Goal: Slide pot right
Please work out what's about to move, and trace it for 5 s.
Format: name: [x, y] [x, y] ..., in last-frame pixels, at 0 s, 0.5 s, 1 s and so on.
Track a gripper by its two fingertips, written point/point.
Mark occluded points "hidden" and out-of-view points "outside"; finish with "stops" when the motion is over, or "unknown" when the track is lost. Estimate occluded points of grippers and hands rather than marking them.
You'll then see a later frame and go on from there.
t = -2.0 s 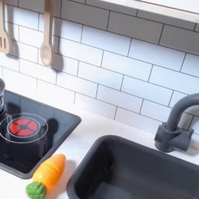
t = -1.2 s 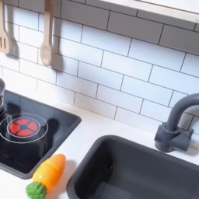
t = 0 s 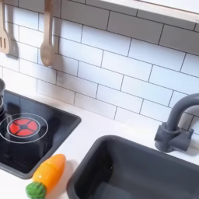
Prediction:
silver metal pot: [1, 95] [1, 95] [1, 95] [1, 95] [2, 97] [3, 100] [5, 106] [10, 113] [17, 119] [24, 124] [28, 126]
gripper: outside outside outside outside outside outside outside/[7, 113] [1, 113]/[21, 120] [14, 121]/[34, 129] [23, 128]/[43, 136] [28, 128]/[48, 137]

